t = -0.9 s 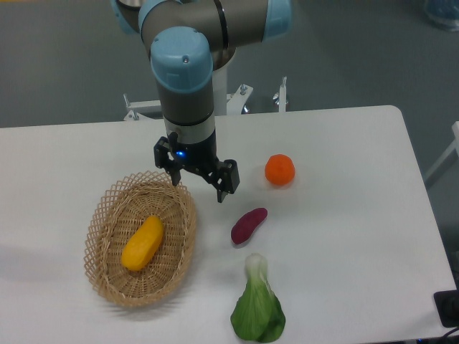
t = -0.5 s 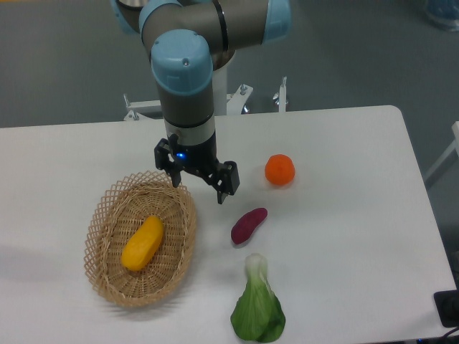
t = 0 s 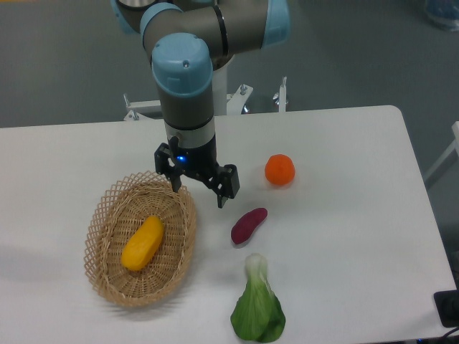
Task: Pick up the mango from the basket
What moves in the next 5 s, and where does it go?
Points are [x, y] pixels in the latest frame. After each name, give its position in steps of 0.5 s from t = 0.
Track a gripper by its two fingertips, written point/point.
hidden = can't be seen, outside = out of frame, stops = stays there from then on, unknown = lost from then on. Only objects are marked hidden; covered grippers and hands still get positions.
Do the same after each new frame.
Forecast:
yellow mango: [143, 243] [143, 243] [143, 243] [143, 243] [143, 243] [143, 243] [142, 243] [149, 243] [163, 241] [178, 239] [222, 226]
gripper: [221, 204]/[179, 190] [211, 208]/[169, 195] [176, 235]/[137, 222] [162, 241]/[126, 226] [157, 244]/[122, 229] [158, 250]/[123, 235] [159, 251]/[124, 237] [151, 250]/[129, 240] [148, 249]/[130, 241] [175, 246]/[154, 239] [236, 228]/[214, 220]

